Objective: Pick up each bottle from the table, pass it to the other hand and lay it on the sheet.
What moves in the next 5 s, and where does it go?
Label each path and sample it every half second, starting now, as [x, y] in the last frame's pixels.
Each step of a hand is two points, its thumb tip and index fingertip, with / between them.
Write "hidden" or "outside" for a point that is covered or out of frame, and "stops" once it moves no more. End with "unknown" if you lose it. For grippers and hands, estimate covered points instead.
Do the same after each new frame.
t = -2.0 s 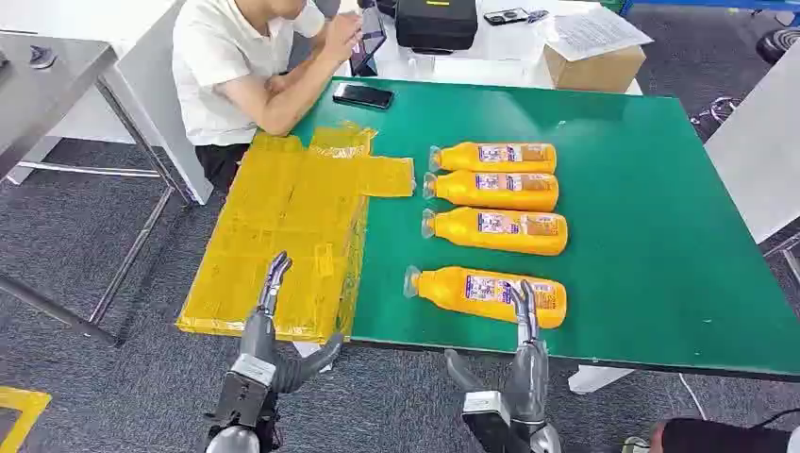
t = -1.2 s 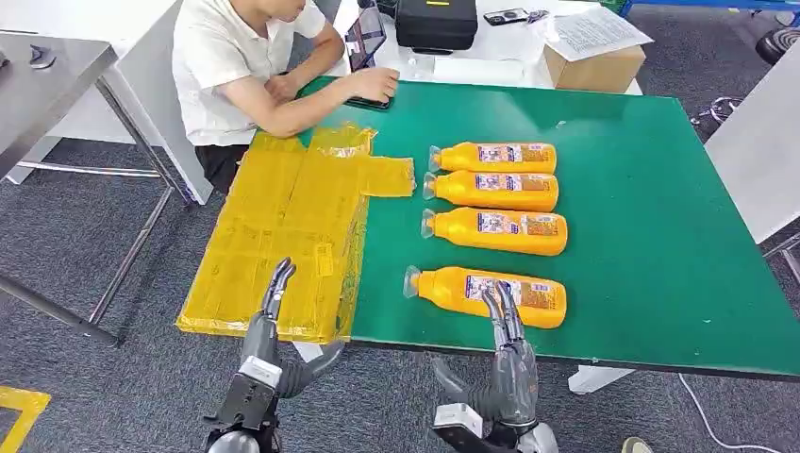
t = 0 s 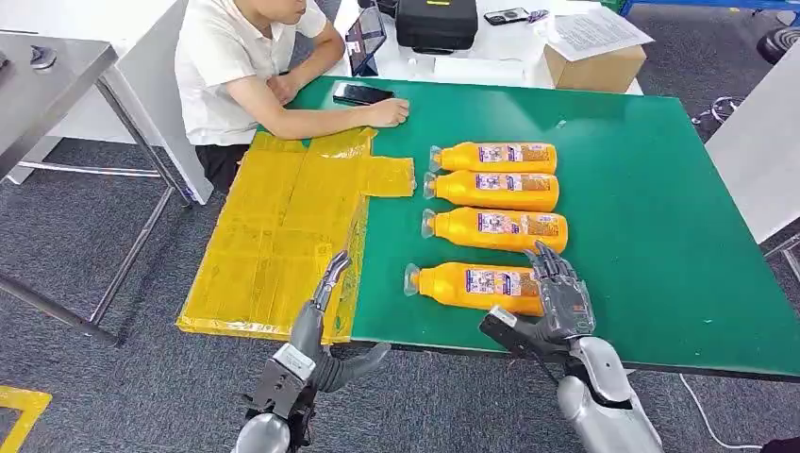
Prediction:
orange detergent bottle: [489, 288] [489, 288] [489, 279] [480, 278] [428, 277] [384, 271] [367, 279] [341, 300] [325, 303] [315, 294] [265, 272]
left robot hand: [388, 345]/[345, 252] [389, 345]/[346, 252] [388, 345]/[346, 251] [384, 342]/[344, 252] [369, 332]/[334, 266] [378, 340]/[348, 276] [372, 338]/[338, 273] [354, 317]/[317, 250] [352, 310]/[328, 245] [344, 309]/[317, 258] [304, 273]/[250, 245]
right robot hand: [512, 319]/[528, 252] [510, 318]/[519, 256] [515, 309]/[517, 262] [507, 312]/[511, 262] [454, 323]/[463, 265] [410, 321]/[420, 259] [385, 334]/[399, 270] [366, 353]/[375, 287] [356, 353]/[361, 286] [354, 367]/[357, 286] [350, 399]/[360, 303]

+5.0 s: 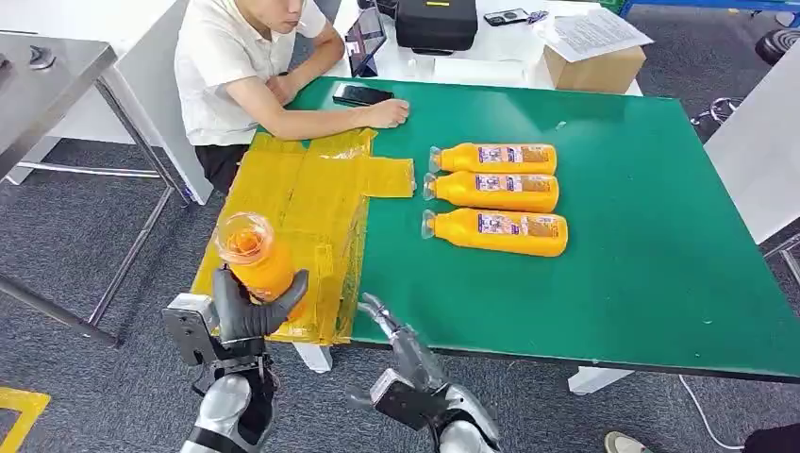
orange detergent bottle: [265, 272] [250, 263] [298, 269] [308, 272] [319, 274] [328, 280] [325, 280] [324, 268] [324, 205] [325, 141] [322, 137]
orange detergent bottle: [498, 231] [498, 231] [498, 231] [498, 231] [498, 231] [508, 238] [514, 261] [519, 280] [523, 276] [526, 272] [495, 282]
left robot hand: [304, 273]/[250, 245] [280, 288]/[266, 229] [319, 288]/[321, 241] [339, 301]/[343, 241] [359, 314]/[365, 240] [352, 245]/[284, 173] [373, 270]/[300, 189] [390, 292]/[317, 204] [398, 298]/[331, 208] [406, 304]/[346, 212] [403, 323]/[354, 242]
right robot hand: [350, 399]/[360, 303] [415, 317]/[472, 248] [398, 312]/[444, 239] [422, 323]/[447, 243] [446, 335]/[450, 247] [405, 337]/[429, 259] [465, 323]/[486, 253] [513, 311]/[532, 248] [517, 305]/[533, 250] [520, 298]/[535, 252] [495, 311]/[506, 261]
human hand on the left: [401, 103]/[410, 109] [400, 103]/[409, 109] [402, 101]/[411, 108] [410, 151]/[414, 163] [418, 201]/[418, 219] [444, 219]/[445, 238] [419, 236]/[416, 265] [396, 240]/[391, 275] [385, 187]/[384, 214] [374, 135]/[378, 154] [378, 150]/[380, 171]

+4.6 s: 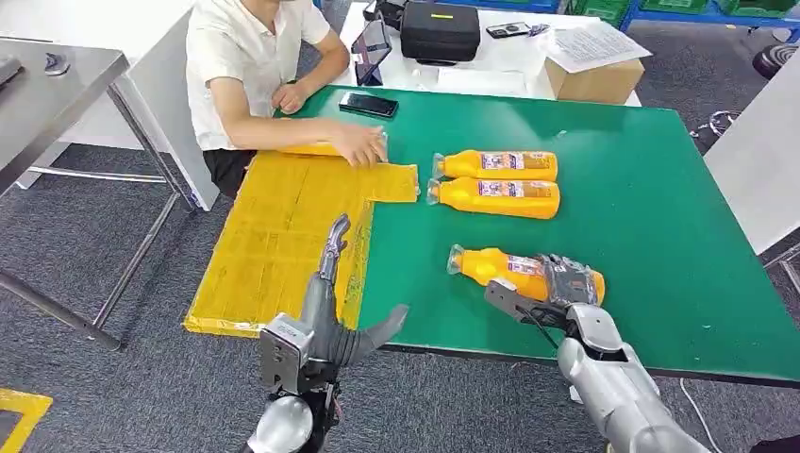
orange detergent bottle: [530, 275] [486, 283] [442, 292] [409, 281] [375, 290] [364, 294] [360, 296] [344, 282] [327, 264] [314, 255] [320, 276]
left robot hand: [405, 307]/[346, 215] [402, 327]/[356, 249] [400, 348]/[366, 283] [403, 360]/[371, 289] [394, 320]/[345, 245] [392, 311]/[347, 239] [394, 313]/[358, 245] [378, 298]/[342, 240] [359, 279]/[318, 232] [342, 272]/[307, 230] [337, 302]/[338, 250]
right robot hand: [525, 302]/[540, 255] [488, 313]/[497, 262] [451, 325]/[455, 269] [417, 314]/[426, 258] [390, 335]/[396, 275] [383, 340]/[387, 279] [381, 340]/[383, 278] [376, 350]/[384, 276] [370, 362]/[387, 273] [374, 371]/[396, 271] [414, 365]/[430, 265]
human hand on the left: [382, 130]/[386, 158] [377, 155]/[379, 174] [371, 179]/[371, 190] stops

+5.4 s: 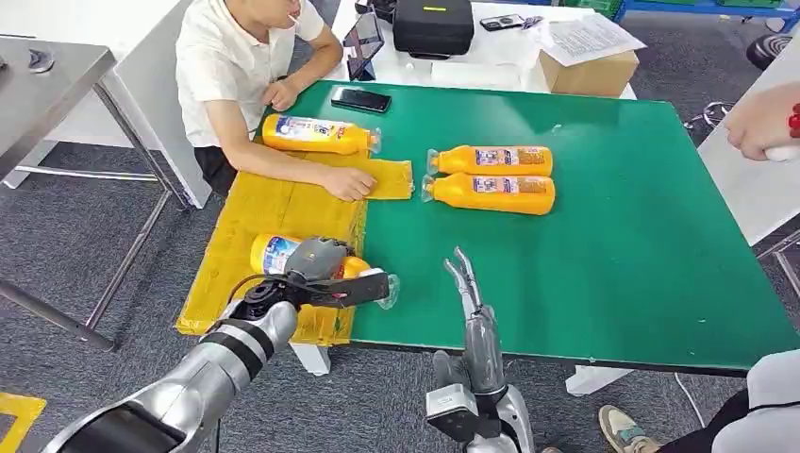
orange detergent bottle: [320, 269] [320, 279] [321, 279] [321, 277] [321, 277] [321, 277] [311, 241] [312, 213] [313, 185] [314, 168] [314, 168]
orange detergent bottle: [491, 193] [491, 193] [491, 193] [494, 220] [500, 287] stops
left robot hand: [340, 295]/[349, 247] [338, 310]/[359, 241] [344, 310]/[361, 240] [385, 326]/[389, 242] [388, 319]/[368, 220] [362, 315]/[312, 225] [360, 330]/[306, 239] [372, 329]/[319, 239] [384, 328]/[332, 238] [394, 327]/[343, 239] [401, 326]/[351, 240]
right robot hand: [439, 354]/[448, 260] [445, 350]/[451, 258] [448, 339]/[454, 254] [457, 335]/[459, 258] [468, 338]/[468, 267] [439, 339]/[489, 273] [450, 338]/[505, 273] [487, 329]/[530, 264] [523, 321]/[555, 255] [545, 318]/[571, 253] [545, 324]/[574, 263]
human hand on the left: [372, 179]/[371, 190] [374, 179]/[372, 190] [372, 179]/[371, 190] [403, 190]/[403, 204] [442, 262]/[431, 279] [442, 254]/[438, 269] [356, 239]/[360, 259] [330, 237]/[332, 257] [303, 235]/[303, 255] [288, 234]/[286, 254] [288, 235]/[287, 255]
human hand with red bracelet: [742, 109]/[726, 124] [782, 99]/[771, 113] outside outside outside outside outside outside outside outside outside

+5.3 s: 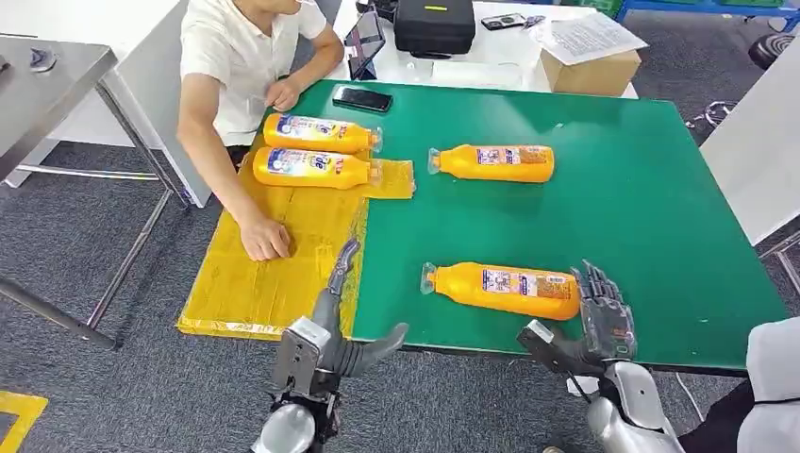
orange detergent bottle: [505, 290] [504, 289] [503, 286] [502, 284] [502, 282] [492, 279] [467, 266] [404, 278] [379, 285] [347, 276] [315, 268]
left robot hand: [405, 325]/[356, 241] [411, 325]/[362, 237] [422, 331]/[377, 241] [429, 338]/[387, 247] [429, 334]/[389, 244] [379, 323]/[324, 244] [364, 330]/[316, 255] [388, 339]/[344, 260] [400, 335]/[351, 270] [377, 312]/[326, 259] [354, 288]/[302, 247]
right robot hand: [545, 328]/[575, 269] [536, 323]/[562, 263] [527, 317]/[554, 257] [529, 312]/[549, 260] [530, 312]/[548, 262] [513, 324]/[535, 277] [481, 319]/[507, 273] [430, 334]/[448, 279] [402, 343]/[420, 284] [378, 369]/[400, 302] [353, 395]/[380, 321]

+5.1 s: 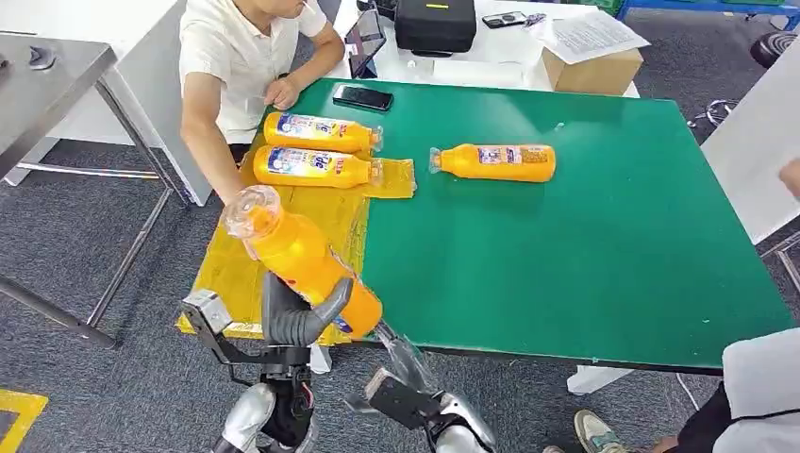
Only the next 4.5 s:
orange detergent bottle: [306, 265] [299, 278] [298, 315] [325, 305] [336, 290] [338, 288] [337, 289] [334, 284] [328, 274] [322, 264]
orange detergent bottle: [494, 163] [494, 163] [494, 163] [497, 165] [496, 166] [496, 166] [498, 163] [501, 182] [505, 226] [509, 271]
left robot hand: [348, 282]/[295, 244] [321, 304]/[277, 255] [307, 339]/[310, 286] [332, 334]/[342, 280] [346, 324]/[364, 255] [351, 321]/[366, 249] [364, 302]/[352, 223] [375, 288]/[339, 205] [384, 282]/[328, 203] [392, 277]/[317, 200]
right robot hand: [346, 402]/[375, 325] [402, 363]/[461, 287] [409, 340]/[479, 269] [401, 336]/[468, 261] [398, 338]/[462, 260] [400, 337]/[462, 264] [403, 338]/[470, 268] [427, 336]/[486, 267] [473, 328]/[508, 261] [519, 320]/[531, 255]
human hand on the left: [289, 234]/[288, 254] [287, 231]/[285, 250] [305, 201]/[310, 220] [431, 148]/[438, 173] [454, 153]/[450, 172] [455, 155]/[449, 173] [460, 158]/[453, 177] [449, 175]/[438, 196] [416, 206]/[403, 231] [383, 237]/[367, 267]
human hand with red bracelet: [795, 164]/[781, 174] [746, 110]/[722, 130] [747, 113]/[727, 125] [732, 130]/[713, 147] [752, 137]/[737, 151] outside outside outside outside outside

